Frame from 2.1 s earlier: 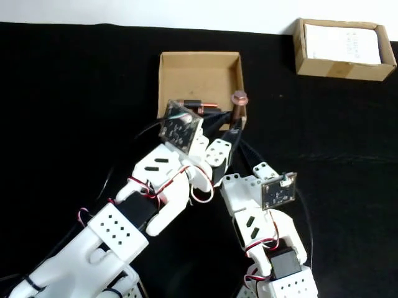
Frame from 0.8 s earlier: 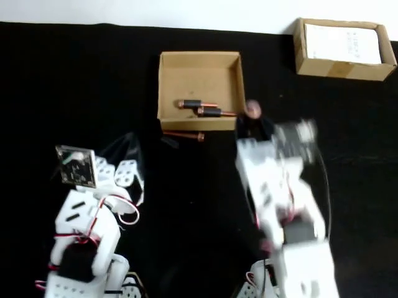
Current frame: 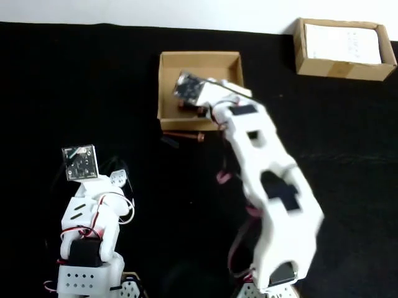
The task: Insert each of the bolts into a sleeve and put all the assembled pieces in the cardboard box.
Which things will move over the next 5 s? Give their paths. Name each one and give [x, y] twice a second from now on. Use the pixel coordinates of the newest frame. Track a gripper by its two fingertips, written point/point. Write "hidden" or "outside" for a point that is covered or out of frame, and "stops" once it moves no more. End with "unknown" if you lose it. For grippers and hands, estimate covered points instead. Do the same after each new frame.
copper bolt: hidden hidden hidden [214, 89] [212, 95] hidden [211, 99] [211, 99] [211, 99] [211, 99] hidden
black sleeve: hidden hidden hidden [211, 88] hidden hidden [207, 98] stops
black sleeve: [170, 142] [170, 142] hidden hidden hidden hidden hidden [322, 167] hidden hidden hidden
left gripper: [116, 157]/[121, 160] [116, 158]/[122, 161] [99, 159]/[106, 161] [83, 160]/[90, 161] [82, 158]/[89, 160] [82, 157]/[89, 160] [85, 173]/[91, 175] [88, 171]/[100, 173] [123, 155]/[132, 163] [166, 137]/[168, 152] [184, 130]/[184, 144]
right gripper: [207, 97]/[214, 89] [201, 110]/[211, 96] [184, 128]/[193, 115] [167, 147]/[175, 133] [174, 135]/[181, 125] [197, 110]/[204, 104] [246, 121]/[256, 117] [303, 158]/[316, 160] outside outside outside

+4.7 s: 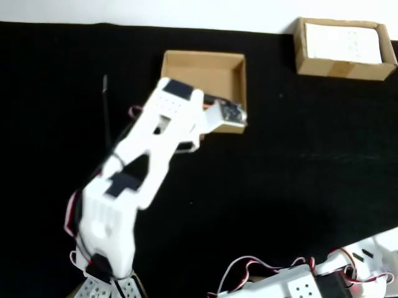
copper bolt: [211, 99] hidden hidden [213, 89] stops
black sleeve: [207, 98] [207, 98] [208, 94] [211, 86] hidden [209, 90] stops
copper bolt: [184, 134] hidden hidden [184, 130] hidden hidden hidden hidden [180, 136] [218, 117] [241, 104]
black sleeve: hidden hidden hidden hidden hidden [328, 159] [298, 153] [268, 148] [244, 143] stops
shallow square cardboard box: [202, 92] [202, 92] [203, 89] [205, 83] stops
copper bolt with black sleeve: [197, 104] hidden hidden [200, 91] hidden [199, 96] [199, 96] [199, 96] [199, 96] [199, 96] hidden
left gripper: [183, 130]/[183, 147] [185, 129]/[184, 142] [187, 127]/[185, 138] [186, 122]/[186, 128] [181, 89]/[182, 95] [164, 49]/[169, 54] [167, 78]/[174, 84] [169, 108]/[179, 114] [175, 127]/[187, 135] [213, 112]/[224, 120] [237, 98]/[248, 107]
right gripper: outside outside outside [396, 195]/[397, 204] [378, 177]/[386, 184] [321, 158]/[334, 162] [291, 154]/[304, 156] [261, 149]/[275, 149] [237, 145]/[250, 143] stops

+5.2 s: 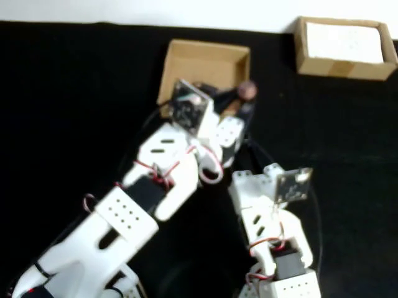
copper bolt: [244, 99] [247, 97] [248, 109] [244, 122] [241, 135] [241, 142] [239, 103] hidden hidden hidden [224, 73]
black sleeve: [245, 140] [245, 140] hidden hidden [242, 143] [241, 146] [238, 109] hidden hidden hidden [221, 70]
left gripper: [239, 93]/[251, 102] [243, 92]/[255, 100] [243, 105]/[254, 112] [238, 120]/[249, 126] [236, 133]/[247, 140] [204, 152]/[228, 172] [137, 150]/[146, 155] [119, 161]/[125, 163] [118, 164]/[124, 166] [119, 165]/[125, 166] [120, 168]/[126, 170]
right gripper: [238, 143]/[251, 141] [238, 143]/[251, 141] [238, 144]/[251, 142] [237, 144]/[251, 143] [236, 145]/[249, 143] [234, 146]/[249, 144] [231, 110]/[246, 107] [214, 92]/[224, 86] [210, 89]/[217, 81] [217, 84]/[229, 73] [247, 99]/[262, 92]

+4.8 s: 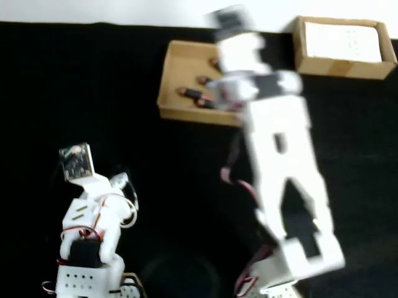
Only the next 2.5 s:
copper bolt: [225, 72] [223, 75] [218, 82] [216, 85] stops
black sleeve: [222, 69] [219, 72] [214, 80] [212, 83] stops
left gripper: [119, 165]/[125, 166] [123, 173]/[129, 175] [111, 183]/[118, 184] [105, 195]/[112, 196] [104, 205]/[111, 206] [103, 207]/[110, 209]
right gripper: [229, 79]/[243, 70] [274, 129]/[290, 125] [264, 168]/[275, 167] [265, 196]/[273, 196] [270, 208]/[278, 208] [271, 209]/[278, 209]

